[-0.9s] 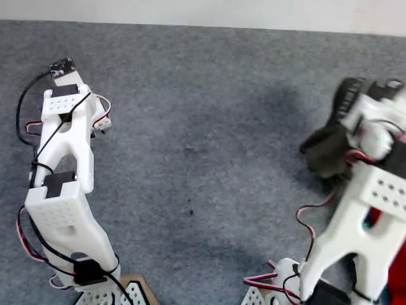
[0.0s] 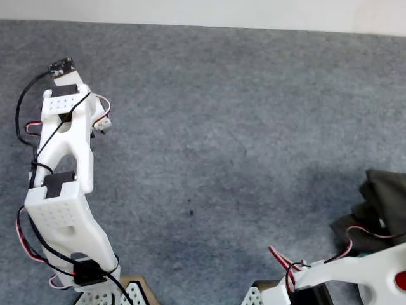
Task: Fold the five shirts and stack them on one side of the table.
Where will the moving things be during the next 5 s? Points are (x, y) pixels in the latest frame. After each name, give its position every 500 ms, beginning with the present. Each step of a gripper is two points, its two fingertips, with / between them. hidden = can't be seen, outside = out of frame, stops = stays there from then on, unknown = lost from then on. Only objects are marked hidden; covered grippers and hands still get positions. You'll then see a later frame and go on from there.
dark olive folded shirt: (391, 226) (391, 247) (390, 254) stops
left gripper: (93, 137)/(104, 133) (93, 137)/(104, 133) (93, 137)/(104, 134) (93, 137)/(104, 134) (93, 138)/(102, 135) (88, 148)/(96, 145) (82, 160)/(89, 158) (92, 212)/(98, 210) (96, 227)/(103, 227) (105, 236)/(111, 236) (106, 237)/(112, 237)
right gripper: outside outside outside outside (355, 179)/(364, 191) (317, 193)/(326, 199) (270, 210)/(278, 210) (268, 221)/(275, 221) (268, 227)/(275, 227) (268, 227)/(275, 227) (270, 231)/(277, 232)

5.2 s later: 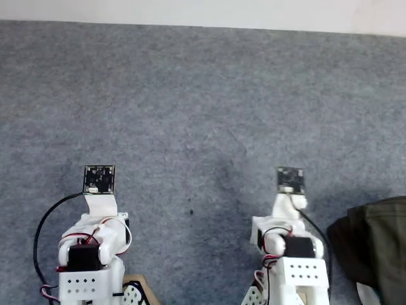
right gripper: (272, 234)/(278, 234) (283, 236)/(290, 238) stops

